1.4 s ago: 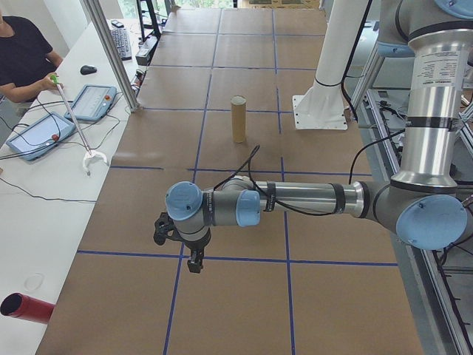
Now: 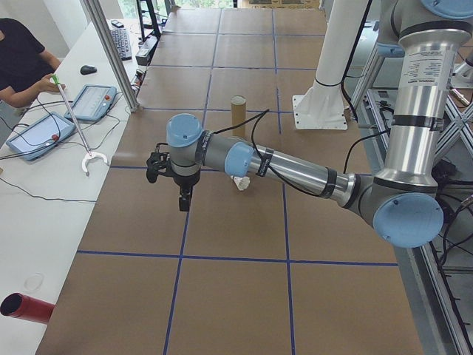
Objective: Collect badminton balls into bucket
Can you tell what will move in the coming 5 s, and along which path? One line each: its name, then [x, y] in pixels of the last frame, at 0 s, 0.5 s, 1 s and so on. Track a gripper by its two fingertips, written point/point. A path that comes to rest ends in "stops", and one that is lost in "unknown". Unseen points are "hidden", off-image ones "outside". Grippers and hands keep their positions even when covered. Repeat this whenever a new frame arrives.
black robot gripper: [184, 211]/[186, 206] [201, 211]/[202, 206] [217, 212]/[219, 207] [233, 212]/[236, 207] [239, 204]/[241, 199] [245, 196]/[246, 191] [248, 192]/[249, 187] [248, 190]/[250, 184] [245, 190]/[247, 185] stops

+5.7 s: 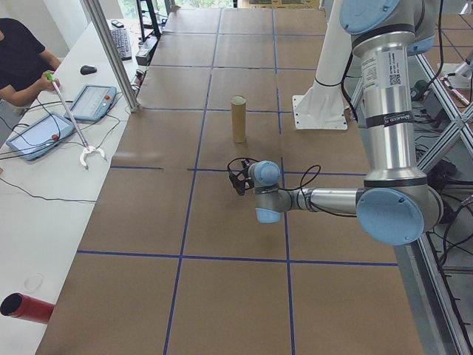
white badminton shuttlecock: hidden hidden hidden [235, 122] [222, 84] [218, 62] [230, 69] [242, 77] [241, 82] [240, 86] [238, 90]
black robot gripper: [248, 187]/[250, 183] [247, 171]/[248, 167] [243, 149]/[244, 145] [236, 121]/[238, 118] [222, 82]/[225, 79] [218, 59]/[220, 57] [230, 67]/[232, 64] [242, 74]/[243, 71] [241, 78]/[242, 75] [240, 82]/[240, 79] [238, 86]/[239, 83]

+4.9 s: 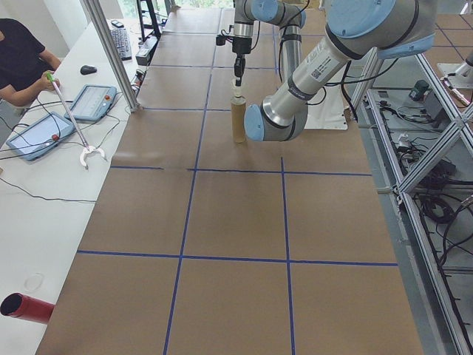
white badminton shuttlecock: [238, 89] [238, 93] [238, 96] stops
black robot gripper: [238, 86]/[239, 83] [238, 87]/[239, 83] [238, 87]/[240, 83] [238, 88]/[241, 83] [220, 90]/[227, 82] [203, 95]/[213, 85] [189, 144]/[201, 129] [179, 194]/[191, 175] [184, 241]/[191, 229] [198, 275]/[202, 269] [198, 269]/[200, 263]

